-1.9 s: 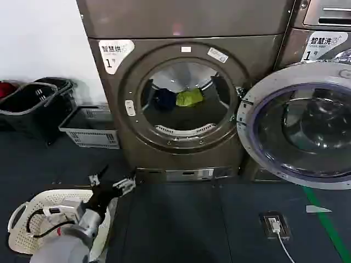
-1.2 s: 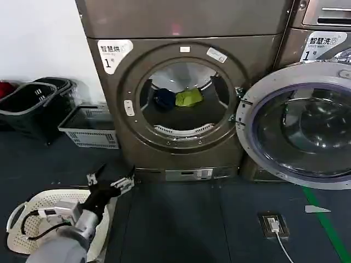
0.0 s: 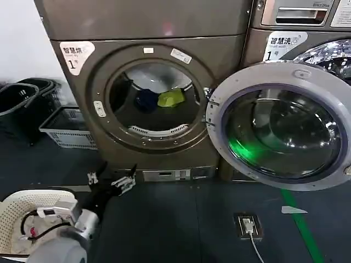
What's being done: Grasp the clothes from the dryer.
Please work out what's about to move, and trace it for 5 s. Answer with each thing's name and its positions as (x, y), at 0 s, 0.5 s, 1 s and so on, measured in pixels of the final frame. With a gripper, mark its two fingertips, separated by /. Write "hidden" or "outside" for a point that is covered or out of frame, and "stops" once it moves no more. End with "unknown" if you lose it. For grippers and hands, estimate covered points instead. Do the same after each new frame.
dark blue cloth: (146, 101) (143, 101) (139, 101) (139, 104) (138, 108) (135, 112) (134, 117) (133, 121) (131, 126) (129, 132) hidden

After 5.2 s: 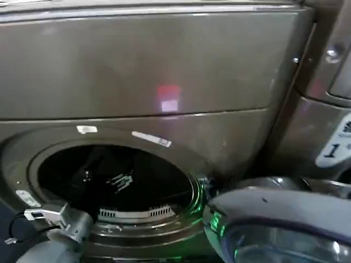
robot's left gripper: (106, 159)/(129, 162) (106, 157)/(128, 159) (115, 141)/(136, 143) (128, 124)/(146, 125) (137, 114)/(153, 115) (142, 112)/(157, 115) (152, 122)/(163, 130) (142, 133)/(148, 146) (135, 134)/(137, 148) (127, 141)/(127, 154) (127, 150)/(127, 150)

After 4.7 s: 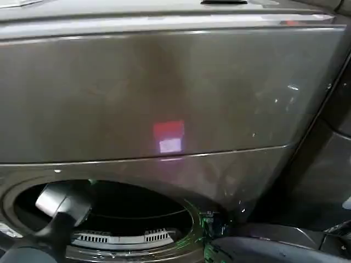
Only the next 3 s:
robot's left gripper: (127, 149)/(127, 149) (128, 151)/(128, 151) (138, 148)/(138, 148) (150, 133)/(150, 133) (149, 123)/(149, 123) (140, 126)/(140, 126) (137, 127)/(137, 127)

